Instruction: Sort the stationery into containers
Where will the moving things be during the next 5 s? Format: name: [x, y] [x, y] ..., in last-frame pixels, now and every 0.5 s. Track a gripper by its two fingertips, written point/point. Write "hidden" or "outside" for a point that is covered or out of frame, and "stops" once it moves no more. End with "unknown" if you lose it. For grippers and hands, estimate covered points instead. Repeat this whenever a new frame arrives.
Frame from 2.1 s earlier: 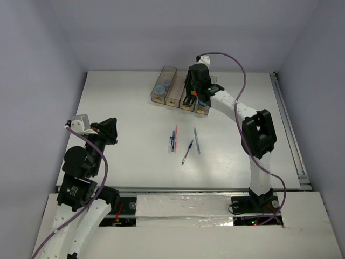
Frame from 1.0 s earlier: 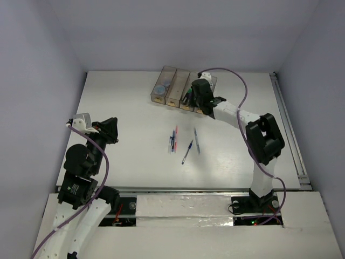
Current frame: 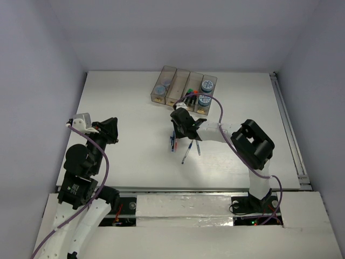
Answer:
red pen: [176, 138] [179, 133] [177, 107] [180, 87] [176, 87] [173, 90] stops
pale grey-blue pen: [197, 141] [197, 141] [197, 141] [197, 141] [197, 141] [197, 141] [197, 141] [197, 141] [197, 134] [188, 110] [186, 104]
robot's right gripper: [177, 133]/[179, 132] [179, 132]/[179, 132] [178, 94]/[178, 94] [182, 81]/[182, 81] [177, 77]/[184, 79] [200, 104]/[200, 104] [194, 135]/[202, 133] [195, 136]/[198, 136] [195, 128]/[195, 128] [182, 93]/[183, 93] [180, 81]/[180, 81]

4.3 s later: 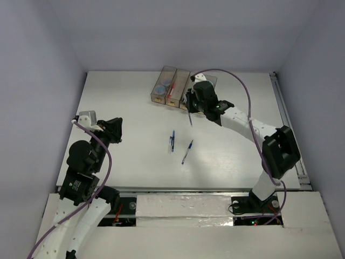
pale grey-blue pen: [189, 112] [187, 106] [185, 100] [184, 94] [182, 90] stops
solid blue pen: [173, 141] [173, 141] [173, 141] [173, 141] [173, 141] [175, 141] [192, 144] [197, 146] [200, 147] stops
clear pen with blue grip: [188, 152] [188, 152] [188, 152] [188, 152] [188, 152] [188, 152] [191, 153] [196, 155] [199, 157] stops
robot's right gripper: [187, 104]/[187, 104] [181, 86]/[181, 86] [180, 77]/[181, 77] [182, 86]/[182, 86] [166, 131]/[166, 131] [168, 138]/[171, 137] stops

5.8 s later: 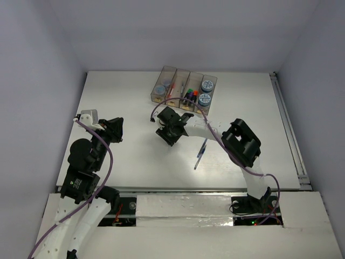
clear pen with blue grip: [201, 157] [201, 157] [201, 157] [201, 157] [201, 157] hidden hidden hidden hidden [195, 141] [193, 136]
small blue pen cap: hidden hidden [175, 140] hidden hidden hidden hidden hidden hidden [211, 114] [206, 113]
robot's left gripper: [120, 117]/[122, 117] [120, 117]/[122, 117] [120, 117]/[122, 117] [135, 117]/[137, 117] [188, 144]/[189, 145] [197, 154]/[200, 155] [197, 157]/[201, 159] [199, 158]/[202, 160] [200, 158]/[202, 159] [197, 150]/[199, 150] [191, 139]/[193, 139]
robot's right gripper: [168, 144]/[172, 139] [170, 141]/[173, 138] [172, 138]/[172, 137] [186, 119]/[187, 118] [212, 116]/[213, 116] [217, 117]/[219, 117] [217, 117]/[218, 117] [216, 117]/[217, 118] [216, 117]/[217, 117] [218, 113]/[219, 114] [205, 106]/[205, 106]

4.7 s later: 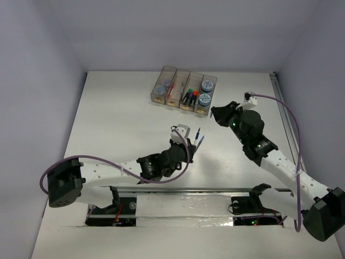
clear pen with blue grip: [195, 141] [192, 132] stops
small blue pen cap: [211, 114] [201, 112] [198, 113] stops
robot's left gripper: [193, 145]/[195, 145] [190, 136]/[192, 136] [191, 136]/[192, 136] [190, 135]/[192, 136] stops
robot's right gripper: [213, 107]/[214, 108] [202, 105]/[203, 106] [199, 108]/[200, 109] stops

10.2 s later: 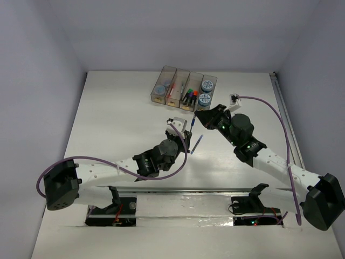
clear pen with blue grip: [191, 128] [191, 128] [190, 124] [190, 120] [189, 117] [188, 102] [188, 87] hidden hidden hidden hidden
small blue pen cap: [195, 114] [194, 114] [193, 110] [192, 107] [191, 104] [191, 89] [190, 75] hidden hidden hidden hidden
robot's left gripper: [189, 131]/[191, 131] [189, 131]/[190, 131] [188, 130]/[190, 130] [188, 127]/[190, 127] [188, 123]/[189, 124] [182, 106]/[183, 106] [184, 87]/[185, 87] [179, 81]/[180, 81] [178, 90]/[180, 90] [177, 84]/[182, 86] [186, 97]/[187, 97]
robot's right gripper: [195, 112]/[195, 112] [193, 112]/[194, 112] [192, 113]/[194, 113] [188, 116]/[194, 116] [190, 115]/[203, 114] [214, 111]/[214, 111] [219, 122]/[219, 122] [219, 124]/[219, 124] [220, 124]/[220, 124] [220, 124]/[220, 124] [214, 128]/[214, 128]

